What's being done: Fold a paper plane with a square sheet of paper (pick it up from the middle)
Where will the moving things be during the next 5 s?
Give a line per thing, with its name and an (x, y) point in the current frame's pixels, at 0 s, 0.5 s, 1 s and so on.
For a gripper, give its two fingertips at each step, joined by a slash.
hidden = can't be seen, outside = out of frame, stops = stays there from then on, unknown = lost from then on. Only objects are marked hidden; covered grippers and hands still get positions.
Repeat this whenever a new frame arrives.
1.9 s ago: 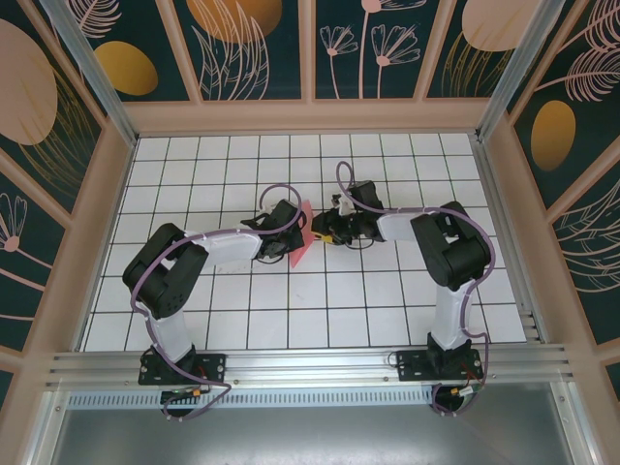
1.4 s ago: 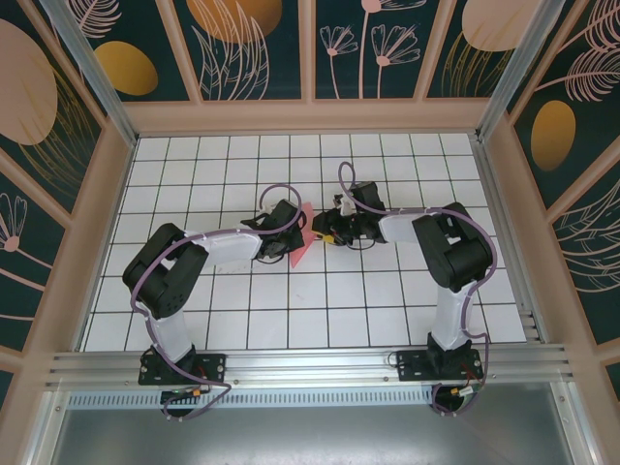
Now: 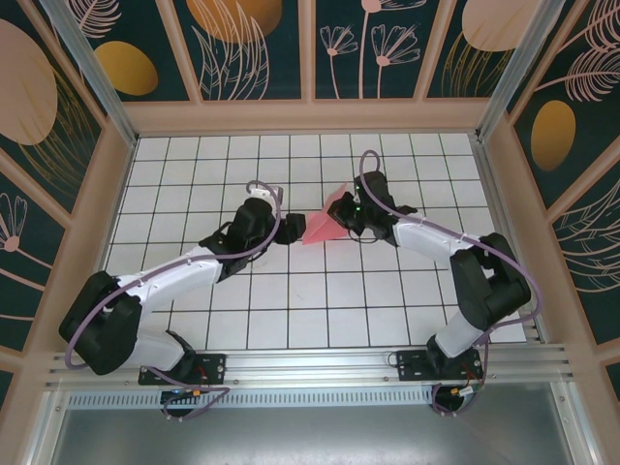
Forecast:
pink sheet of paper: (325, 221) (325, 224) (324, 226) (324, 229) (323, 231) (323, 231) (323, 233) (322, 235) stops
robot's left gripper: (280, 216)/(301, 218) (299, 228)/(314, 238) (306, 240)/(315, 248) (309, 240)/(312, 243) (307, 244)/(308, 244) (308, 244)/(309, 244) (311, 246)/(311, 246) (310, 246)/(314, 246) (312, 248)/(317, 248) (305, 238)/(318, 238) (309, 249)/(318, 248)
robot's right gripper: (330, 211)/(330, 212) (330, 227)/(330, 227) (325, 229)/(325, 229) (323, 230)/(324, 232) (325, 216)/(335, 227) (325, 227)/(333, 234) (321, 233)/(328, 238) stops

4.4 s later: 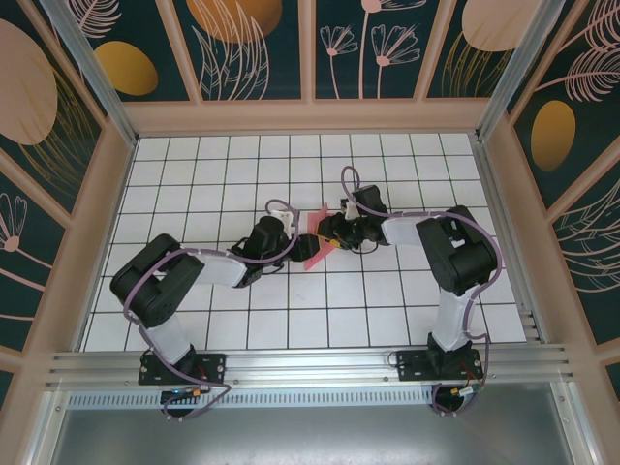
robot's left gripper: (307, 241)/(319, 241) (307, 249)/(318, 248) (314, 246)/(316, 246) (319, 247)/(319, 247) (322, 250)/(323, 251) (322, 252)/(324, 253) (320, 250)/(326, 250) (312, 248)/(321, 248) (316, 241)/(321, 240) (324, 245)/(329, 244) (321, 247)/(325, 246)
robot's right gripper: (318, 233)/(327, 239) (318, 233)/(327, 239) (318, 233)/(326, 239) (321, 234)/(329, 238) (322, 232)/(331, 237) (326, 232)/(337, 237) (328, 232)/(338, 237) stops

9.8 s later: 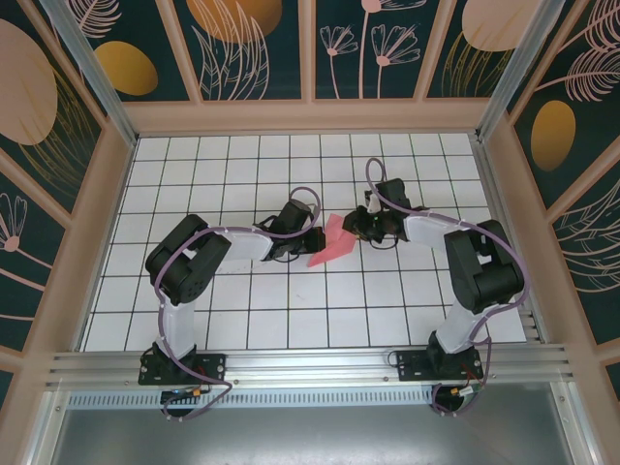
robot's left gripper: (322, 242)/(323, 242) (323, 242)/(323, 242) (323, 242)/(323, 242) (323, 242)/(323, 242) (323, 242)/(324, 242) (323, 241)/(324, 241) (323, 241)/(324, 241) (323, 238)/(329, 237) (328, 243)/(334, 241) (323, 248)/(328, 246) (330, 242)/(336, 240)
robot's right gripper: (343, 227)/(348, 229) (334, 238)/(335, 239) (345, 230)/(346, 231) (335, 229)/(336, 230) (351, 217)/(352, 218) (356, 206)/(358, 207) (337, 231)/(338, 232) stops

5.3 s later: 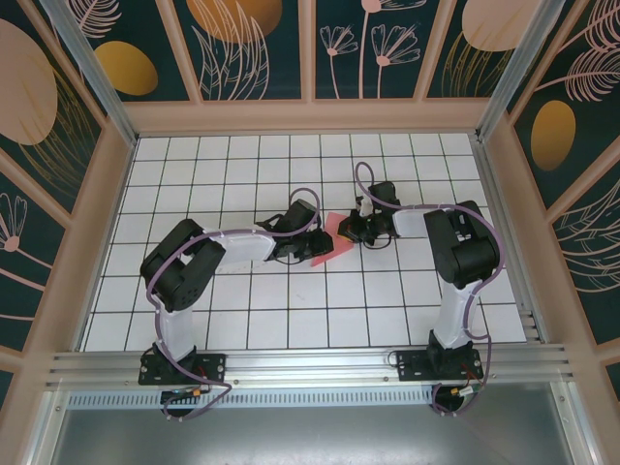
robot's left gripper: (324, 249)/(331, 247) (323, 250)/(328, 249) (321, 254)/(325, 253) (317, 261)/(320, 260) (315, 265)/(317, 264) (311, 263)/(313, 263) (322, 253)/(324, 252) (318, 258)/(319, 258) stops
robot's right gripper: (339, 234)/(339, 235) (339, 234)/(339, 235) (339, 234)/(339, 235) (339, 234)/(339, 235) (339, 235)/(339, 235) (339, 235)/(339, 235) (339, 234)/(339, 235) (339, 234)/(339, 234) (335, 233)/(335, 233) (326, 250)/(326, 250) (328, 242)/(328, 243)

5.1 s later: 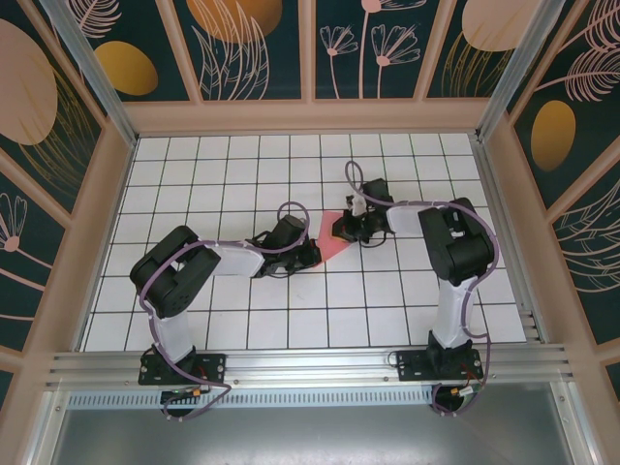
robot's left gripper: (318, 258)/(319, 258) (318, 258)/(319, 258) (318, 258)/(319, 258) (318, 259)/(319, 258) (318, 258)/(319, 258) (319, 258)/(319, 258) (327, 248)/(327, 248) (322, 259)/(322, 259) (316, 267)/(317, 267) (309, 252)/(315, 253) (296, 231)/(316, 228)
robot's right gripper: (332, 235)/(332, 235) (343, 218)/(343, 219) (323, 245)/(323, 245) (344, 215)/(344, 215) (350, 209)/(350, 209) (331, 234)/(331, 234) (331, 234)/(332, 234) (331, 234)/(332, 235) (331, 234)/(331, 235) (331, 233)/(332, 233) (344, 212)/(354, 219)

